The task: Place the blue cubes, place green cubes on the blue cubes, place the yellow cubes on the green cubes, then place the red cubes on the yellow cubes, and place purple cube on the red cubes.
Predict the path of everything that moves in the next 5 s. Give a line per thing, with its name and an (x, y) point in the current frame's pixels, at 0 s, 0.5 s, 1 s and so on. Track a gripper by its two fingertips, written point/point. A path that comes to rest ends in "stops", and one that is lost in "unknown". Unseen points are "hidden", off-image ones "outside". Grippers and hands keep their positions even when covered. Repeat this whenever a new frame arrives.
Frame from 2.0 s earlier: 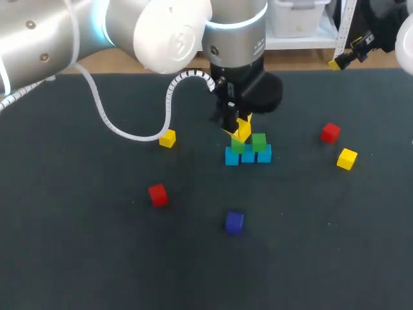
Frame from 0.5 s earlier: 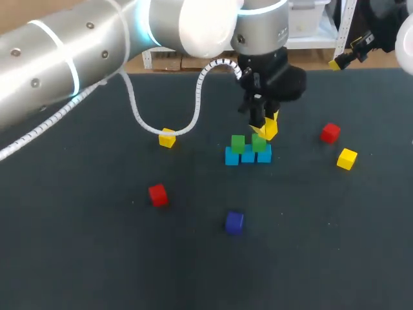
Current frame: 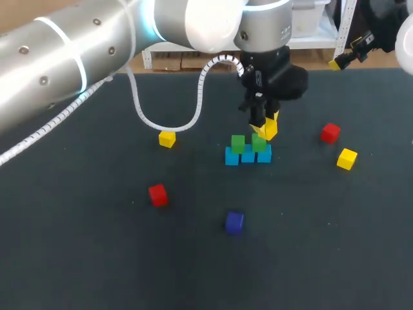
yellow cube: (268, 129) (261, 130) (260, 132) (255, 130) (248, 135) stops
robot's left gripper: (272, 123)/(263, 131) (265, 125)/(258, 132) (259, 126)/(259, 134) (252, 124)/(255, 133) (246, 129)/(247, 138) (247, 128)/(248, 137) (248, 127)/(249, 136) (248, 128)/(249, 137) (247, 129)/(249, 137) (247, 130)/(248, 138) (247, 123)/(250, 145)

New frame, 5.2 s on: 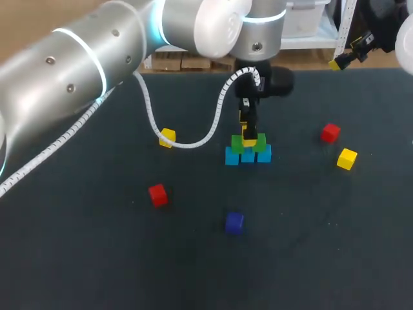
yellow cube: (167, 138) (167, 138) (167, 138) (167, 138) (167, 138) (167, 138) (167, 138) (167, 138) (168, 138) (170, 139) (185, 136)
robot's left gripper: (245, 121)/(249, 143) (227, 117)/(234, 141) (201, 122)/(210, 145) (173, 133)/(193, 152) (157, 138)/(181, 155) (154, 137)/(177, 153) (155, 136)/(178, 152) (155, 133)/(178, 148) (156, 136)/(178, 147) (161, 140)/(170, 144) (174, 137)/(180, 143)

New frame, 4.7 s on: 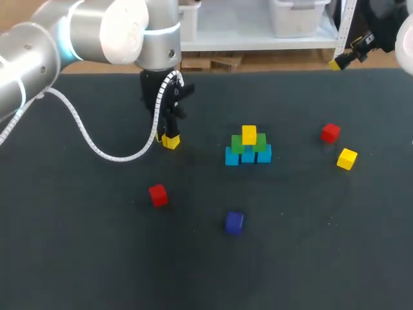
yellow cube: (170, 139) (195, 133) (221, 125) (226, 129) (230, 134) (228, 135) (230, 134) (231, 133) stops
robot's left gripper: (161, 140)/(169, 144) (186, 130)/(190, 137) (213, 119)/(213, 127) (222, 127)/(222, 136) (223, 128)/(223, 137) (221, 129)/(221, 138) (223, 128)/(222, 138) (222, 127)/(221, 136) (226, 124)/(225, 133) (223, 124)/(221, 134) (226, 124)/(224, 133)

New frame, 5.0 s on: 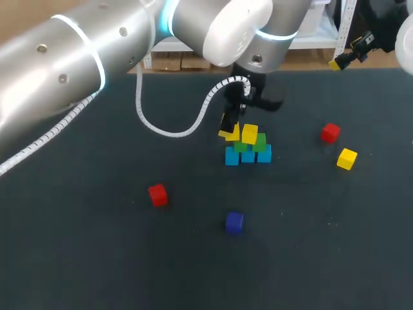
yellow cube: (232, 132) (232, 134) (209, 161) (208, 164) (208, 164) (208, 164) (208, 164) (208, 164) (208, 164) (207, 167) (206, 168)
robot's left gripper: (226, 124)/(224, 133) (229, 123)/(226, 134) (231, 122)/(228, 134) (219, 119)/(218, 145) (202, 130)/(209, 157) (195, 141)/(203, 170) (198, 148)/(201, 178) (207, 152)/(211, 181) (206, 155)/(211, 182) (206, 156)/(211, 181) (204, 164)/(206, 173)

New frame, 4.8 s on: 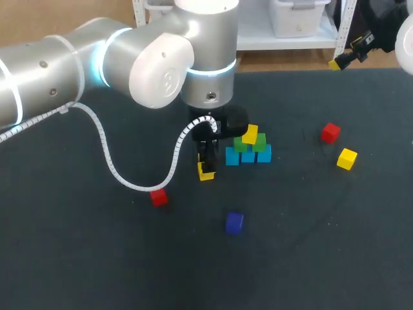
yellow cube: (206, 171) (207, 164) (208, 146) (217, 127) (227, 124) (230, 128) (234, 132) stops
robot's left gripper: (204, 163)/(207, 176) (206, 160)/(208, 169) (201, 137)/(202, 146) (217, 118)/(216, 127) (234, 116)/(232, 125) (236, 123)/(235, 132) stops

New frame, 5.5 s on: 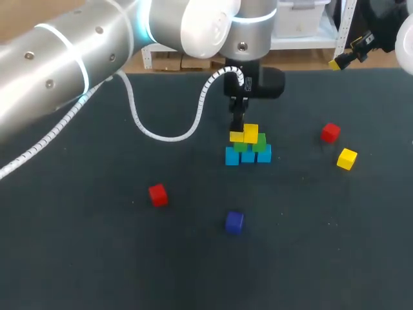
robot's left gripper: (238, 124)/(237, 135) (236, 116)/(235, 141) (216, 110)/(219, 137) (178, 123)/(190, 150) (144, 135)/(160, 164) (142, 136)/(156, 166) (159, 111)/(177, 139) (131, 94)/(157, 119) (122, 79)/(151, 103) (115, 76)/(145, 98) (117, 77)/(147, 100)

